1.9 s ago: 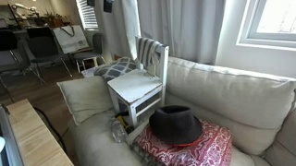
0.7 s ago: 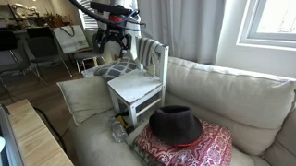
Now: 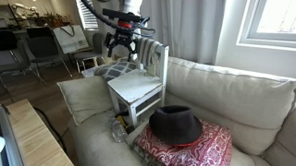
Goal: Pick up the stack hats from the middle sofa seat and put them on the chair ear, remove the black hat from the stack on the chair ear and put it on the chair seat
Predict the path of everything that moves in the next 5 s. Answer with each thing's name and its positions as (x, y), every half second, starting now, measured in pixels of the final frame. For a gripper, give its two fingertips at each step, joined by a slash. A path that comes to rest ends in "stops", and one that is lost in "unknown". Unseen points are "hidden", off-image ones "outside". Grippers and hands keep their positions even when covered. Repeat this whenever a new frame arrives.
black hat: (175, 125) (175, 125) (175, 125) (175, 125) (175, 125) (175, 125) (175, 126) (176, 127) (178, 123) (188, 109) (187, 84)
shiny red hat: (176, 128) (176, 128) (176, 128) (176, 128) (176, 128) (176, 128) hidden hidden hidden (189, 110) hidden
gripper: (129, 62)/(111, 58) (154, 77)/(136, 75) (161, 87)/(145, 85) (163, 96)/(148, 95) (169, 108)/(156, 111) (168, 110)/(155, 115) (164, 116)/(155, 120) (163, 118)/(160, 119) (166, 112)/(165, 112) (178, 93)/(177, 93) (182, 67)/(181, 67)

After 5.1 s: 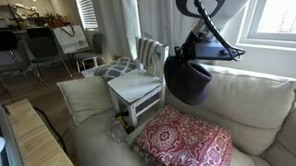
black hat: (187, 80) (183, 75) (185, 59) (172, 57) (165, 60) (165, 61) (165, 62) (165, 61) (167, 61) (170, 60) (174, 60)
gripper: (181, 65)/(180, 65) (179, 61)/(177, 61) (183, 46)/(181, 46) (172, 45)/(171, 44) (165, 50)/(163, 49) (176, 53)/(165, 51) (182, 46)/(166, 45) (176, 38)/(161, 36) (169, 41)/(156, 38) (165, 42)/(161, 41) (166, 41)/(165, 41)

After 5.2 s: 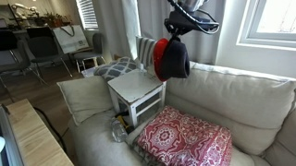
black hat: (175, 59) (190, 56) (199, 63) (186, 75) (161, 81) (161, 81) (158, 80) (145, 79) (131, 77) (123, 76) (126, 76)
gripper: (172, 40)/(171, 40) (186, 35)/(185, 35) (198, 39)/(197, 39) (188, 48)/(187, 48) (157, 52)/(156, 52) (155, 52)/(153, 52) (150, 52)/(149, 52) (125, 55)/(125, 55) (111, 55)/(110, 55) (109, 61)/(108, 61) (111, 61)/(110, 61)

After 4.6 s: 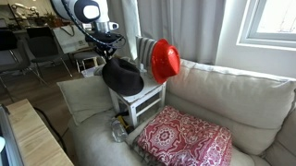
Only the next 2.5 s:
black hat: (123, 77) (127, 76) (130, 82) stops
gripper: (108, 61)/(108, 61) (113, 61)/(109, 61) (120, 51)/(109, 52) (122, 37)/(106, 35) (136, 15)/(118, 12) outside

